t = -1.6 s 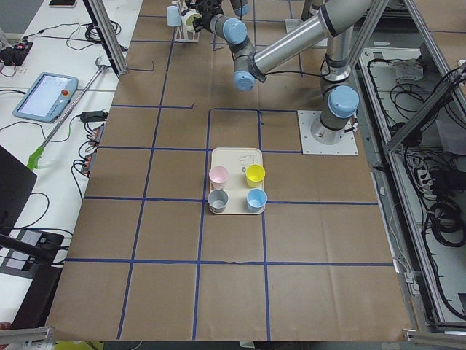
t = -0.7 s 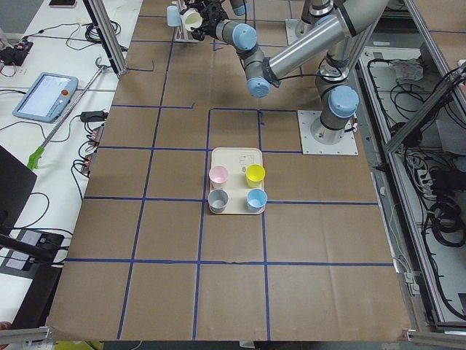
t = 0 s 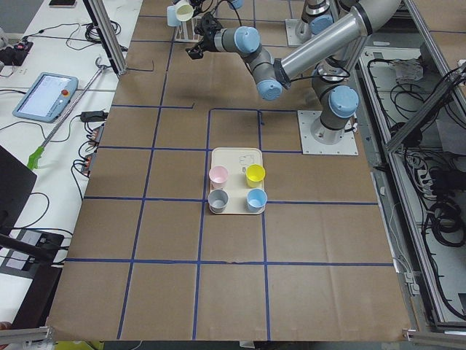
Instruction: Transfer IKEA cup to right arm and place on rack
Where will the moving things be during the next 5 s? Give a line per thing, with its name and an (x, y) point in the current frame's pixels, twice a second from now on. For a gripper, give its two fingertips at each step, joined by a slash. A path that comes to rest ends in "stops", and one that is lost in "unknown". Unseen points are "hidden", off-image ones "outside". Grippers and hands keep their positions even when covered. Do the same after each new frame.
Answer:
cream plastic cup: (183, 10) hidden hidden hidden hidden hidden hidden hidden (176, 0) stops
robot's left gripper: (187, 51)/(198, 35) (184, 70)/(190, 53) (200, 69)/(202, 53) (213, 65)/(214, 50) (214, 63)/(216, 48) (211, 62)/(214, 47) stops
robot's right gripper: (174, 5)/(181, 17) outside/(175, 2) outside outside outside outside outside outside outside outside outside

